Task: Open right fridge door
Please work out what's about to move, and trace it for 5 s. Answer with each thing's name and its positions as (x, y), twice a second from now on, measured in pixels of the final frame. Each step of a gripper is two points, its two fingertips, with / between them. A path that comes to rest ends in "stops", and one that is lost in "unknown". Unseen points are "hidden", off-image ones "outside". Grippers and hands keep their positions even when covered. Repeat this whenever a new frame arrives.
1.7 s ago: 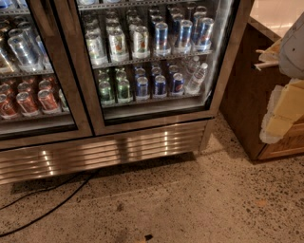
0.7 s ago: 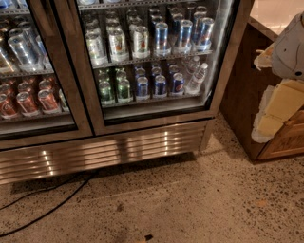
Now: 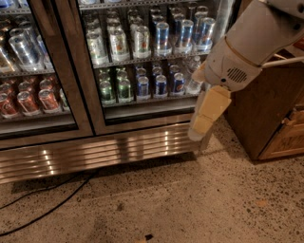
steel-framed glass fridge door: (155, 59) (155, 59) (155, 59) (155, 59) (155, 59) (155, 59) (155, 59) (155, 59) (155, 59) (155, 59) (175, 60)
robot gripper with yellow fingers: (193, 138)/(193, 76) (185, 125)/(183, 66) (193, 116)/(186, 58) (211, 104)/(202, 47) (209, 100)/(199, 43) (189, 102)/(180, 46) (159, 109)/(151, 51) (161, 108)/(150, 52) (166, 105)/(149, 51) (167, 100)/(147, 46) (157, 91)/(140, 36)

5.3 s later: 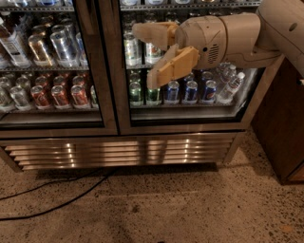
steel-framed glass fridge door: (195, 62) (184, 68) (221, 78) (203, 74) (203, 74) (206, 77) (215, 84) (220, 89) (220, 89) (232, 96) (232, 96)
robot gripper with yellow fingers: (151, 86)/(134, 30) (151, 86)/(134, 30) (151, 86)/(134, 30) (150, 85)/(133, 30) (148, 87)/(137, 32) (146, 89)/(139, 34) (144, 90)/(136, 37) (143, 89)/(135, 37) (143, 89)/(138, 35) (143, 85)/(146, 34) (136, 78)/(146, 34)

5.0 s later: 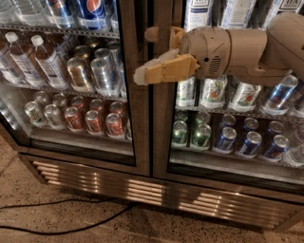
steel-framed glass fridge door: (232, 96) (230, 94) (228, 92) (225, 88) (222, 84) (198, 78) (140, 78) stops
robot gripper with yellow fingers: (136, 78)/(146, 34) (135, 64)/(146, 33) (133, 49)/(146, 32) (133, 49)/(143, 34) (133, 49)/(143, 34) (131, 51)/(134, 43) (129, 51)/(130, 46) (130, 65)/(131, 61) (134, 92)/(134, 88) (122, 98)/(123, 94) (107, 112)/(107, 106)

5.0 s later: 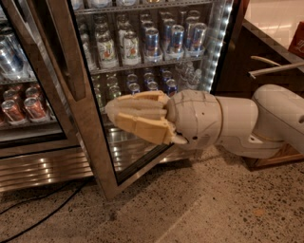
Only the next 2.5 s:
steel-framed glass fridge door: (142, 80) (161, 81) (202, 88) (246, 88) (254, 88) (259, 88)

